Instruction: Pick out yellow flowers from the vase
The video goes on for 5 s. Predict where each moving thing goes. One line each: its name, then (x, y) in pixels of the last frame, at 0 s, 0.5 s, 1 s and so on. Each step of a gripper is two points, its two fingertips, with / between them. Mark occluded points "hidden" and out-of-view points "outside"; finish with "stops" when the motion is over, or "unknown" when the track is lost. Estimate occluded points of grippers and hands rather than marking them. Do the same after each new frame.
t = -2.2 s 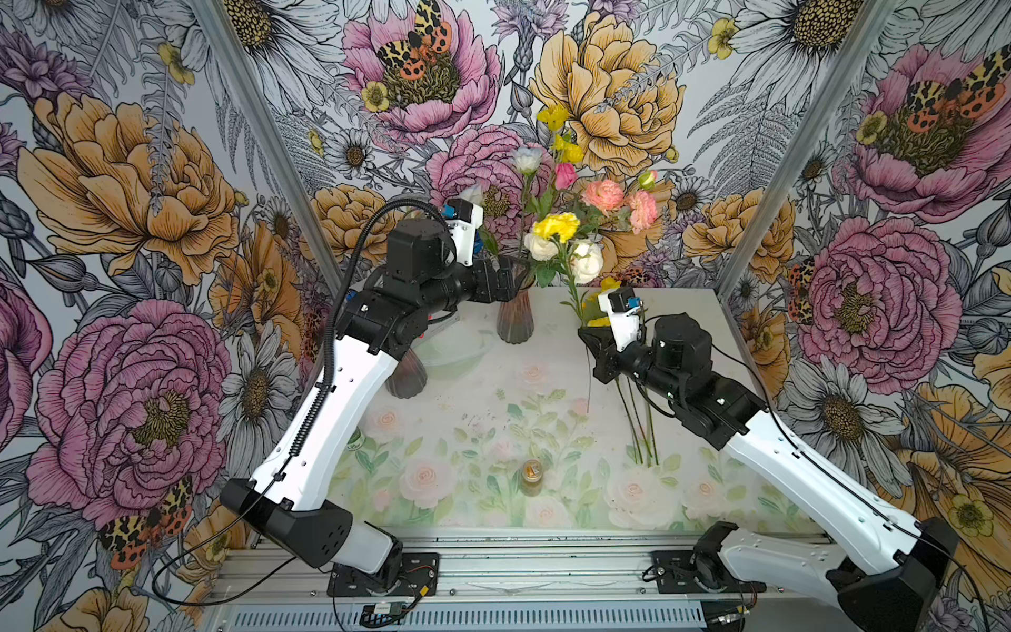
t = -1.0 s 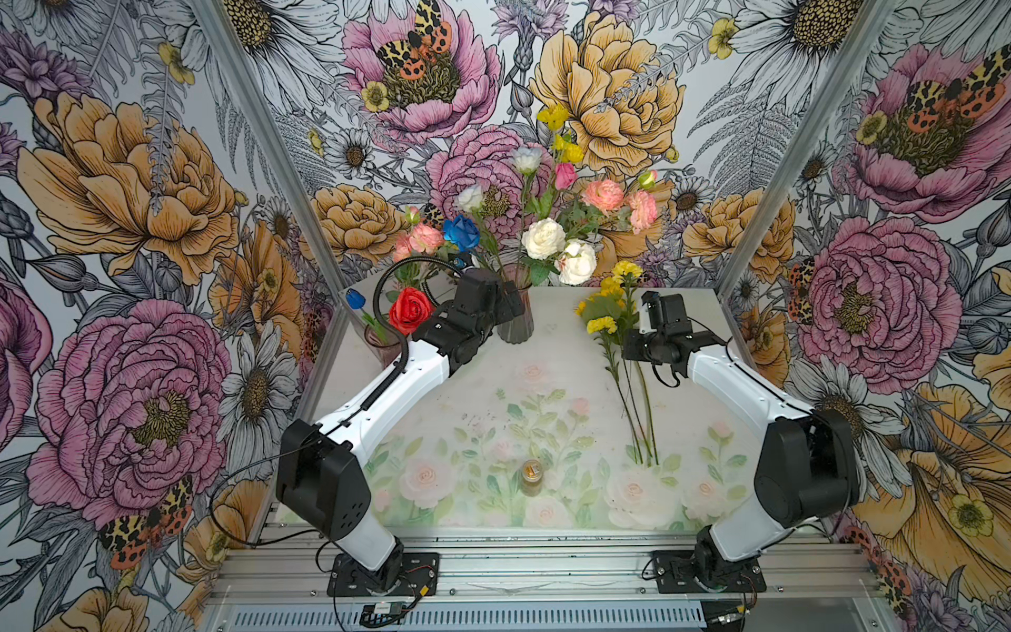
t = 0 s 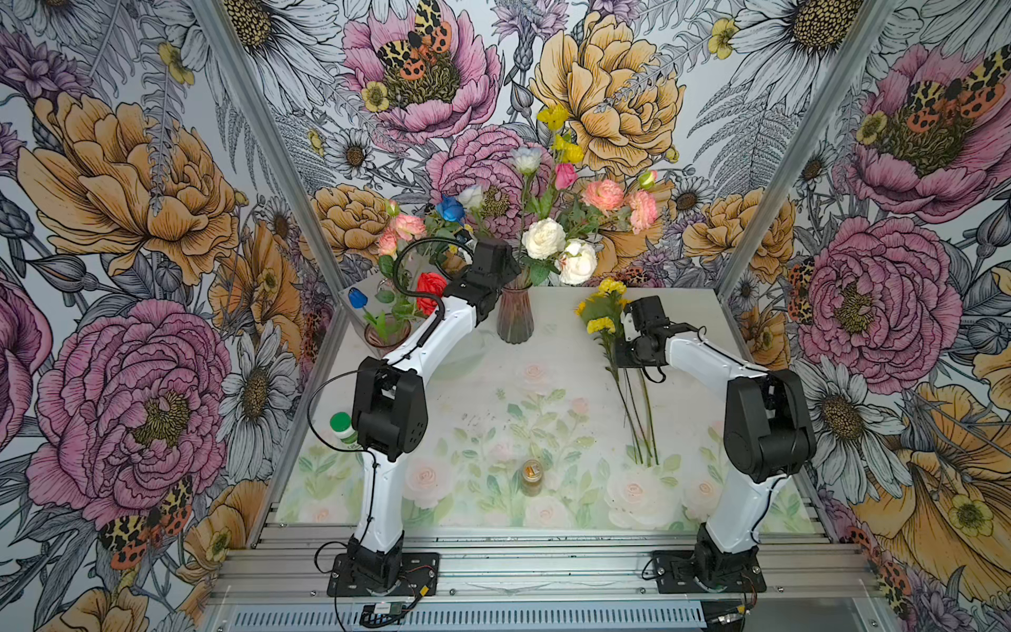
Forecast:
yellow carnation: (616, 348) (621, 355) (632, 364) stops
small thin-stemmed yellow flower: (487, 281) (492, 276) (493, 275) (493, 275) (494, 274) (503, 263) (511, 247) (506, 234) (499, 240) (522, 284) (530, 309)
robot's left gripper: (480, 274)/(507, 256) (478, 266)/(498, 254) (478, 265)/(493, 257) (485, 259)/(486, 258) (485, 259)/(486, 258) (500, 246)/(501, 246) (513, 234)/(515, 234) (494, 211)/(496, 211) (492, 223)/(494, 223) (518, 269)/(520, 269) (525, 293)/(526, 293)
robot's right gripper: (621, 358)/(622, 358) (614, 359)/(628, 359) (611, 359)/(634, 359) (611, 357)/(634, 358) (611, 356)/(635, 356) (613, 352)/(636, 352) (615, 348)/(639, 349) (598, 348)/(621, 345) (577, 356)/(598, 348) (563, 350)/(583, 339) (540, 348)/(557, 337)

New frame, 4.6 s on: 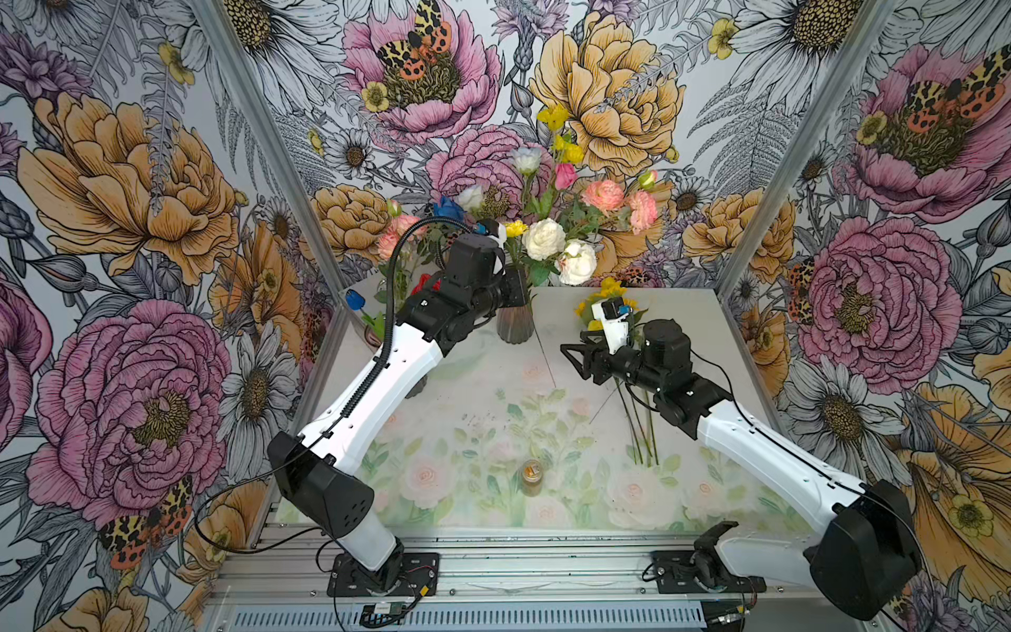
small thin-stemmed yellow flower: (529, 295) (531, 313) (537, 323) (536, 332) (550, 353) (594, 363) (616, 364) (626, 364) stops
robot's left gripper: (522, 277)/(523, 276) (525, 296)/(526, 296) (527, 302)/(529, 302) (500, 306)/(541, 301) (474, 292)/(518, 284) (470, 292)/(514, 285) (471, 296)/(514, 289) (471, 295)/(515, 291) (467, 301)/(510, 297) stops
robot's right gripper: (561, 347)/(580, 336) (533, 345)/(550, 334) (527, 337)/(528, 336) (527, 344)/(528, 343) (542, 361)/(543, 360) (589, 375)/(591, 375) (619, 366)/(620, 366) (617, 369)/(623, 370) (613, 364)/(631, 367) (597, 326)/(627, 331) (563, 257)/(586, 267)

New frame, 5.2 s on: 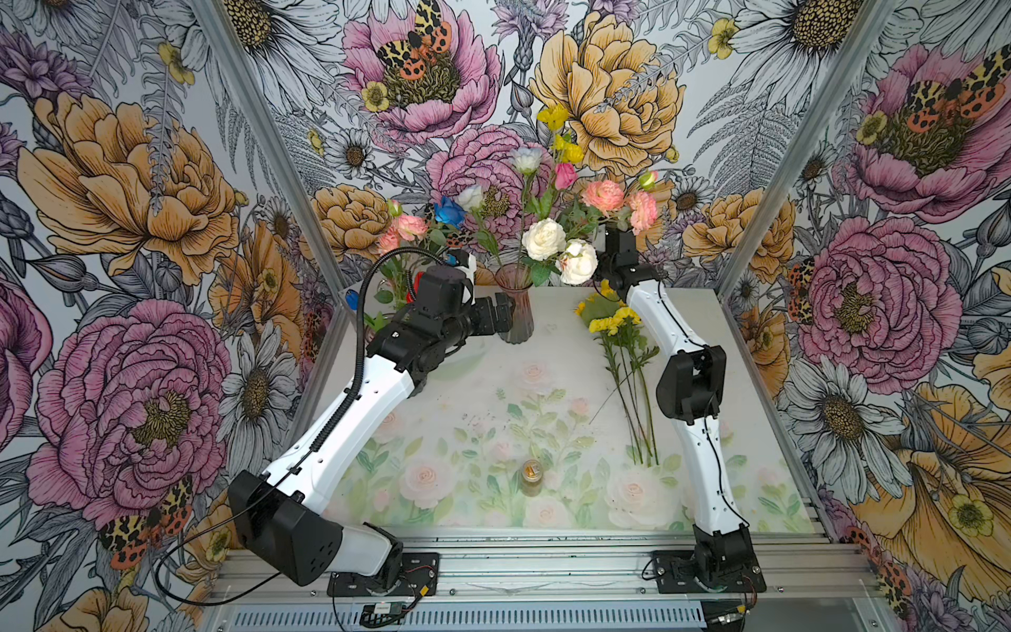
tall yellow poppy spray: (543, 205) (543, 205) (532, 204) (521, 203) (510, 202) stops
peach rose stem: (597, 226) (597, 226) (589, 238) (580, 249) (572, 261) stops
white rose stem: (551, 265) (551, 265) (542, 267) (532, 269) (523, 270) (518, 269) (523, 269) stops
robot's left gripper: (471, 306)/(513, 302) (469, 307)/(510, 302) (470, 307)/(510, 302) (471, 311)/(511, 305) (482, 305)/(519, 290) (480, 286)/(511, 262) (483, 275)/(509, 257) (493, 263)/(516, 253) (499, 255)/(518, 249) stops
robot's right gripper: (554, 248)/(576, 259) (529, 245)/(550, 256) (516, 263)/(537, 271) (510, 247)/(532, 252) (524, 246)/(545, 253) (552, 252)/(574, 260) (584, 258)/(608, 267) (592, 267)/(616, 275) (601, 269)/(625, 278) stops

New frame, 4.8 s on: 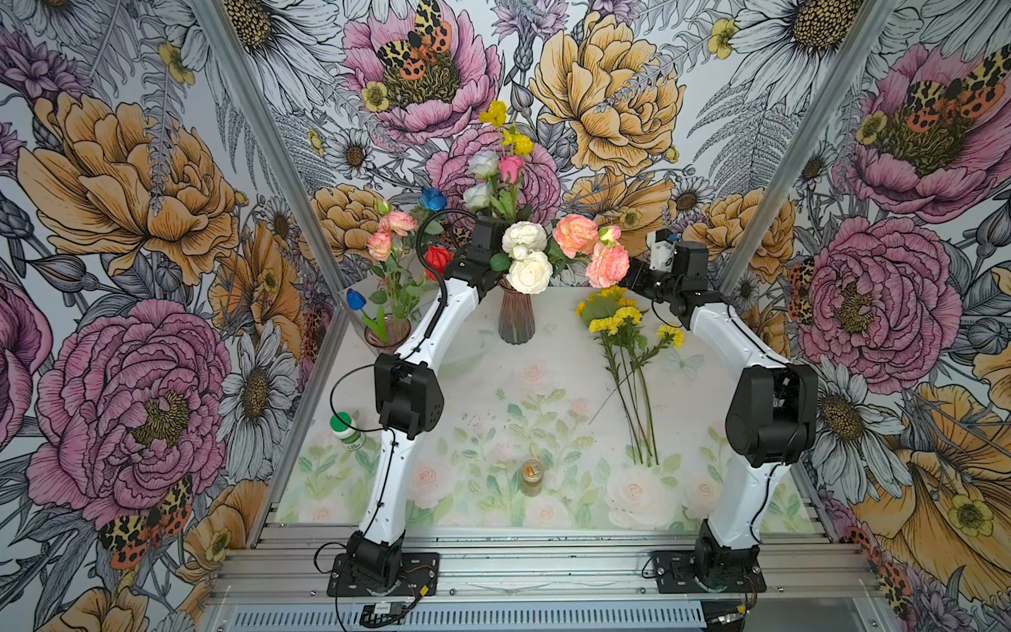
tall yellow poppy spray: (509, 202) (495, 206) (482, 210) (488, 204) (480, 184) (480, 145) (480, 111) (447, 120) (457, 164) (466, 209) (475, 253)
white rose stem: (523, 269) (532, 269) (542, 269) stops
robot's left gripper: (504, 254)/(517, 250) (505, 252)/(513, 250) (509, 251)/(511, 251) (509, 255)/(511, 255) (501, 244)/(503, 244) (503, 214)/(505, 215) (501, 193)/(504, 193) (476, 192)/(479, 191) (506, 255)/(509, 254) (506, 292)/(509, 292) (512, 316)/(515, 316)
robot's right gripper: (607, 265)/(629, 276) (608, 265)/(629, 276) (611, 264)/(631, 275) (610, 263)/(629, 275) (610, 264)/(628, 275) (610, 263)/(628, 274) (610, 263)/(628, 274) (607, 262)/(625, 273) (589, 300)/(610, 303) (546, 351)/(560, 336) (517, 358)/(527, 346)

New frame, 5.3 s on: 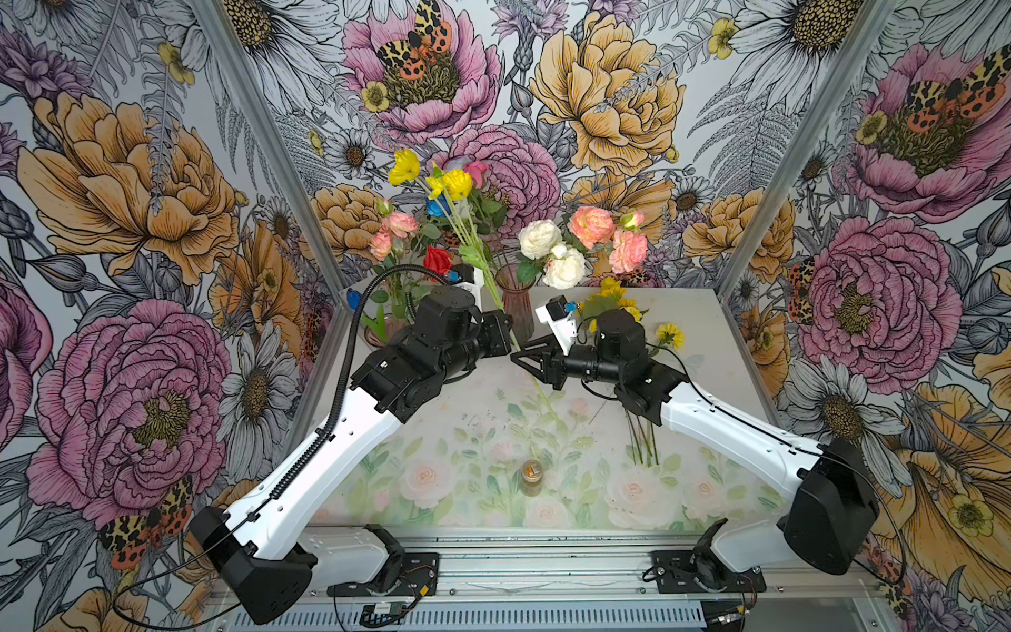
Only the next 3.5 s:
tall yellow poppy spray: (471, 259) (474, 262) (494, 258) (603, 205) (727, 213) (649, 313) (641, 329) (633, 344)
robot's left gripper: (509, 321)/(512, 321) (507, 325)/(518, 323) (481, 319)/(526, 317) (468, 320)/(513, 319) (459, 324)/(504, 324) (442, 330)/(487, 328) (400, 359)/(444, 350) (364, 382)/(407, 371)
robot's right gripper: (511, 356)/(517, 349) (511, 353)/(512, 352) (529, 345)/(530, 343) (612, 312)/(614, 311) (691, 293)/(694, 293) (638, 335)/(640, 336) (617, 351)/(628, 352) (633, 348)/(674, 350)

